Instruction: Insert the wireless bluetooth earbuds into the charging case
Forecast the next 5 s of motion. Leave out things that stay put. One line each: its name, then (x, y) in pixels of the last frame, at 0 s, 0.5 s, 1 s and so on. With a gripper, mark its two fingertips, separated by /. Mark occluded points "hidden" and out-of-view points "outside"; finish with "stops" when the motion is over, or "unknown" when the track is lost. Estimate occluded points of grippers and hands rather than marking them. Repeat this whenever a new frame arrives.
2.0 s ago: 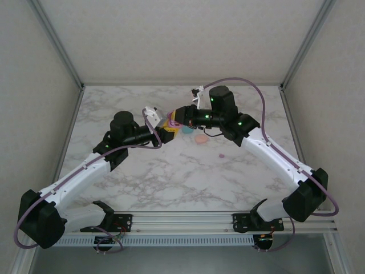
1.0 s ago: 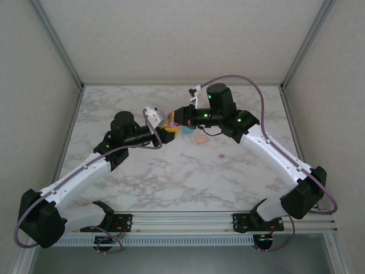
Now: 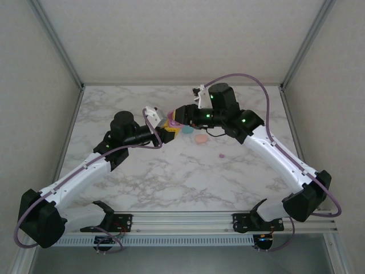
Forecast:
purple earbud: (221, 156) (221, 156) (221, 156) (219, 156) (217, 156) (215, 160) (215, 162) (215, 163) (215, 164) (216, 164) (208, 150)
robot's right gripper: (172, 117)/(178, 119) (223, 113)/(230, 116) (221, 150)/(228, 154) (216, 151)/(223, 154) (213, 149)/(219, 151) (208, 156)/(214, 157) (209, 159)/(216, 159) (211, 160)/(218, 160) (212, 163)/(217, 163) (213, 163)/(216, 163) (206, 150)/(209, 150)

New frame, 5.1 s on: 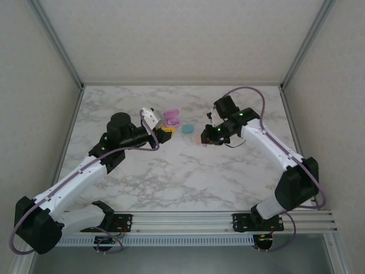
purple charging case: (172, 118) (176, 121) stops
purple earbud: (205, 145) (193, 130) (191, 129) (189, 127) (187, 125) (185, 124) (184, 125) (184, 126) (185, 127) (184, 126) hidden
purple earbud: (169, 122) (174, 124) (175, 125) (176, 125) (176, 125) (177, 125) (177, 125) (177, 125) (178, 126) (177, 125) hidden
robot's left gripper: (170, 121)/(174, 127) (174, 124)/(178, 130) (176, 125)/(179, 131) (177, 124)/(180, 131) (178, 124)/(181, 131) (179, 124)/(182, 131) (179, 124)/(182, 131) (179, 124)/(182, 130) (179, 126)/(182, 133) (178, 121)/(182, 129) (179, 119)/(182, 126)
robot's right gripper: (202, 142)/(205, 143) (190, 125)/(193, 126) (189, 124)/(191, 125) (188, 124)/(190, 125) (185, 120)/(187, 121) (183, 120)/(185, 122) (182, 120)/(186, 122) (186, 118)/(192, 121) (185, 103)/(193, 107) (182, 120)/(190, 125) (178, 120)/(181, 124)

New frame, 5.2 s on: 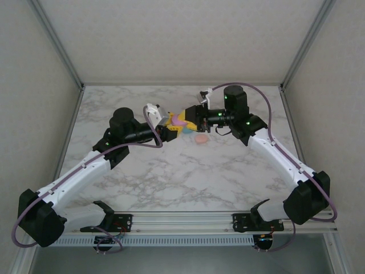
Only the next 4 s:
purple charging case: (179, 120) (180, 122) (185, 127) (195, 146) (196, 156) (198, 158) stops
robot's left gripper: (179, 119)/(182, 126) (178, 118)/(183, 127) (177, 118)/(183, 131) (166, 110)/(175, 123) (162, 108)/(174, 121) (142, 104)/(162, 114) (96, 133)/(117, 128) (105, 133)/(124, 130) (104, 133)/(123, 130)
robot's right gripper: (178, 120)/(180, 124) (181, 120)/(183, 123) (189, 120)/(190, 123) (195, 147)/(198, 150) (195, 153)/(200, 158) (225, 134)/(242, 140) (236, 137)/(255, 137) (234, 132)/(251, 131) (237, 132)/(255, 133)

